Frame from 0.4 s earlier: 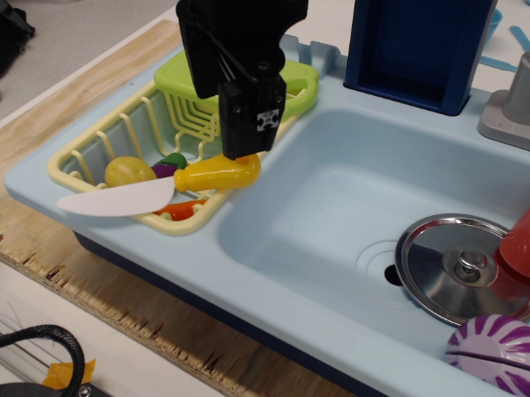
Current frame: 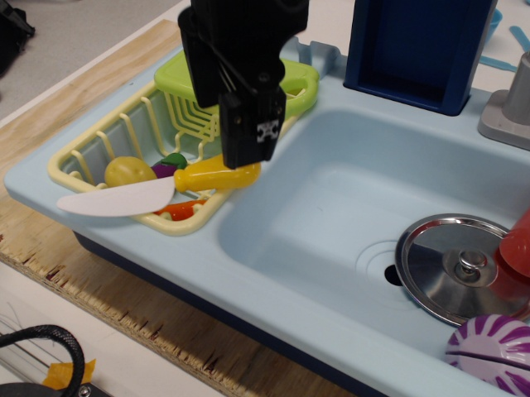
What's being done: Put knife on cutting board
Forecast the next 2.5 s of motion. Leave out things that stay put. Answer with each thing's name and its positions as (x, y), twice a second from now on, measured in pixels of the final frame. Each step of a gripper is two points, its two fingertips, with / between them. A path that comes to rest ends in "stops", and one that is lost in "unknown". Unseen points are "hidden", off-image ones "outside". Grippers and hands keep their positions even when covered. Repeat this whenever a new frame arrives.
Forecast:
toy knife with yellow handle: (162, 189) (162, 189) (162, 189) (160, 187) (185, 132) (210, 79)
black robot gripper: (249, 162)/(208, 104) (241, 184)/(206, 128) (237, 202)/(206, 147) (234, 199)/(216, 161) (254, 148)/(240, 116) (274, 100)/(261, 68)

